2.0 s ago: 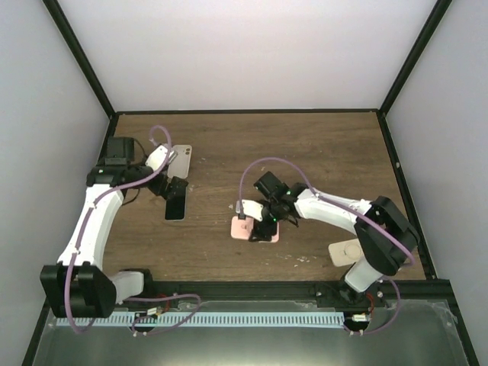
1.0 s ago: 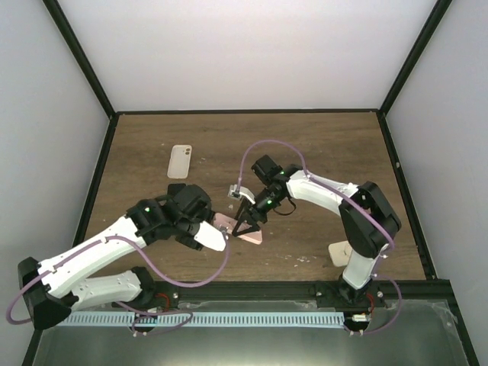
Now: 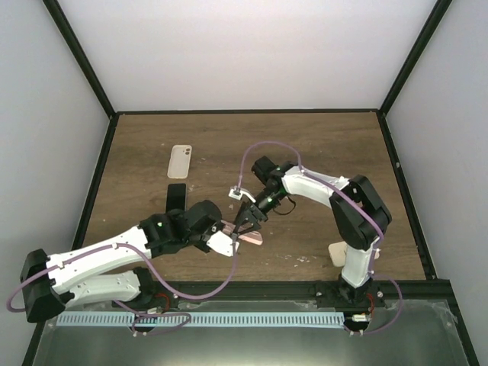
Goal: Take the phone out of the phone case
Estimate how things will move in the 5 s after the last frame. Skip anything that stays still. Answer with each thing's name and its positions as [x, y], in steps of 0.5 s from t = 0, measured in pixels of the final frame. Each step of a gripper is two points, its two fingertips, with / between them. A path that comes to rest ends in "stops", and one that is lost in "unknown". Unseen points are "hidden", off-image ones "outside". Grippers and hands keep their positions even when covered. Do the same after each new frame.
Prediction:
pink phone case: [240, 232] [230, 214] [221, 168] [222, 141] [231, 148] [233, 156] [235, 160] stops
dark smartphone: [240, 232] [230, 214] [221, 168] [222, 141] [231, 148] [233, 156] [235, 160] stops
robot's left gripper: [224, 227]/[223, 228] [214, 216]/[214, 218] [206, 168]/[207, 169] [209, 153]/[209, 153] [220, 164]/[220, 164] [223, 173]/[223, 173] [223, 174]/[224, 175] [224, 174]/[224, 175] [219, 172]/[221, 176] [206, 175]/[208, 180] [212, 177]/[213, 180]
robot's right gripper: [235, 233]/[235, 225] [254, 173]/[257, 162] [266, 137]/[270, 128] [247, 134]/[247, 130] [242, 142]/[242, 139] [243, 145]/[242, 143] [242, 148]/[241, 147] [242, 150]/[241, 149] stops

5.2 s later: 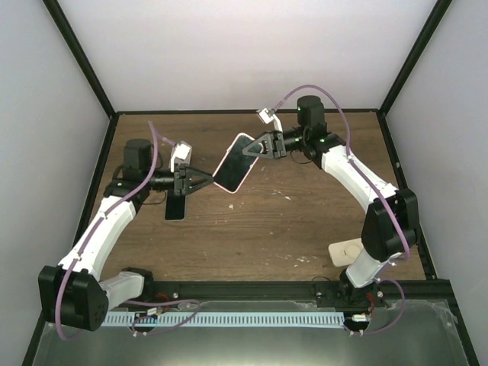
pink phone case: [237, 163] [236, 161] [236, 162] [239, 168] [242, 168] [242, 169] [242, 170] [242, 170] [239, 175] [234, 184] [227, 180]
dark smartphone: [237, 163] [236, 161] [236, 162] [239, 168] [242, 168] [242, 169] [242, 170] [242, 170] [239, 175] [234, 184] [227, 180]
robot's left gripper: [211, 177]/[213, 180] [210, 174]/[211, 176] [209, 174]/[211, 176] [203, 178]/[207, 179] [206, 178]/[209, 183] [213, 185]/[213, 192] [216, 185]/[215, 192] [217, 184]/[217, 189] [221, 186]/[222, 189] [227, 190]/[228, 192] [224, 187]/[224, 188]
robot's right gripper: [243, 152]/[242, 152] [241, 150]/[241, 149] [241, 150]/[241, 150] [247, 156]/[246, 155] [250, 156]/[249, 155] [250, 157]/[249, 156] [250, 158]/[248, 157] [247, 159]/[246, 159] [244, 163]/[243, 162] [237, 173]/[236, 173] [232, 170]/[230, 168]

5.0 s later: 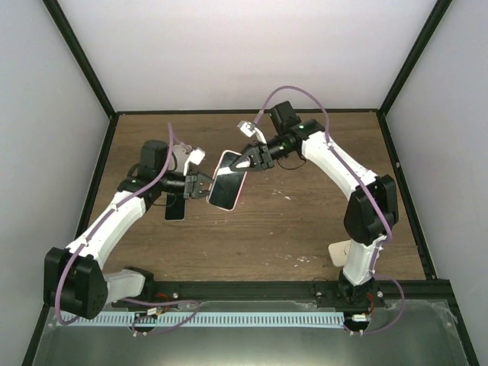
pink phone case: [227, 180] [214, 165] [201, 164] [201, 165] [199, 165] [196, 163] [193, 160] [190, 165] [201, 161] [213, 160] [211, 163]
dark smartphone: [227, 180] [214, 165] [201, 161] [202, 162] [201, 162] [199, 160] [198, 157] [205, 138] [227, 135] stops
robot's left gripper: [223, 187]/[224, 187] [212, 173]/[212, 173] [200, 170]/[200, 169] [199, 167]/[199, 166] [199, 168]/[199, 167] [199, 166]/[199, 165] [196, 165]/[197, 164] [187, 172]/[188, 172] [200, 168]/[201, 167] [210, 165]/[211, 164] [201, 169]/[214, 164]
robot's right gripper: [232, 170]/[230, 168] [236, 142]/[240, 132] [203, 163]/[211, 142] [195, 171]/[202, 151] [199, 171]/[203, 157] [200, 165]/[201, 160] [200, 154]/[201, 152] [206, 136]/[206, 134] [227, 139]/[228, 137] stops

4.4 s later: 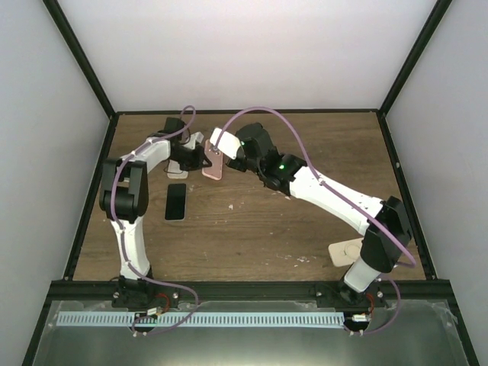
dark smartphone: [226, 136] [226, 138] [226, 139] [224, 144] [219, 143] [215, 144] [210, 149] [207, 176] [205, 199] [206, 207] [209, 207]
robot's left gripper: [209, 165]/[210, 165] [203, 168]/[213, 165] [186, 159]/[206, 149] [188, 156]/[195, 140] [204, 150]/[204, 138] [206, 148]/[206, 141] [206, 150]/[206, 149] [201, 174]/[201, 173] [200, 202]/[201, 202] [206, 205]/[206, 205] [200, 206]/[209, 199]
robot's right gripper: [227, 141]/[228, 139] [227, 141]/[228, 140] [227, 140]/[228, 138] [224, 154]/[224, 152] [217, 150]/[217, 149] [215, 154]/[215, 153] [212, 164]/[212, 155] [228, 199]/[226, 172] [246, 207]/[249, 178] [253, 208]/[258, 179] [260, 209]/[267, 180]

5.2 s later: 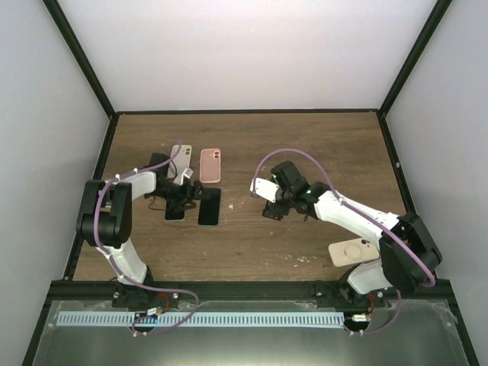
cream phone case with ring: [354, 251] [354, 251] [354, 251] [354, 251] [354, 251] [354, 251] [354, 251] [354, 251] [354, 251] [351, 249] [329, 234]
smartphone with triple camera: [354, 251] [354, 251] [354, 251] [354, 251] [354, 251] [354, 251] [354, 251] [354, 251] [354, 251] [351, 249] [329, 234]
robot's left gripper: [196, 205]/[210, 196] [190, 189]/[209, 184] [193, 182]/[211, 179] [195, 180]/[213, 177] [196, 180]/[214, 176] [197, 180]/[214, 175] stops
robot's right gripper: [264, 209]/[273, 181] [294, 211]/[308, 187] [331, 232]/[350, 213] [340, 251]/[360, 233] [349, 261]/[364, 238] [347, 258]/[362, 234] [345, 222]/[364, 201] [359, 228]/[378, 213] [374, 265]/[378, 262] [372, 261]/[376, 259] [342, 227]/[345, 225]

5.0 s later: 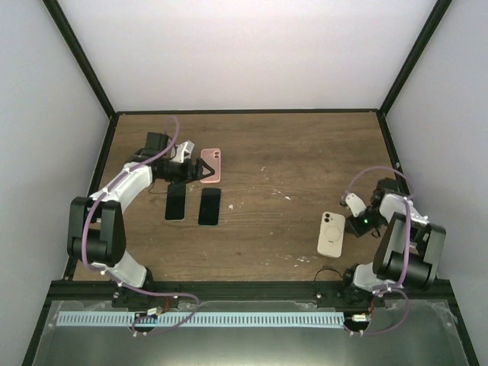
cream phone case with ring: [331, 234] [309, 233] [309, 233] [309, 233] [309, 233] [287, 205] [271, 201] [256, 211] [249, 221] [245, 229] [241, 232]
smartphone with triple camera: [331, 234] [309, 233] [309, 233] [309, 233] [309, 233] [287, 205] [271, 201] [256, 211] [249, 221] [245, 229] [241, 232]
robot's left gripper: [197, 178]/[214, 172] [196, 177]/[213, 171] [195, 176]/[212, 171] [195, 176]/[212, 172] [192, 170]/[210, 168] [199, 165]/[215, 171] [202, 161]/[207, 189] [222, 207]/[210, 232] [231, 214]/[222, 228] [231, 217]/[227, 223] [225, 222]/[224, 224]
robot's right gripper: [346, 229]/[349, 227] [301, 217]/[306, 212] [300, 232]/[315, 215] [302, 243]/[316, 223] [302, 242]/[312, 224] [282, 213]/[292, 197] [267, 208]/[271, 193] [256, 218]/[255, 203] [249, 230]/[246, 214] [244, 237]/[240, 221] [247, 241]/[241, 218]

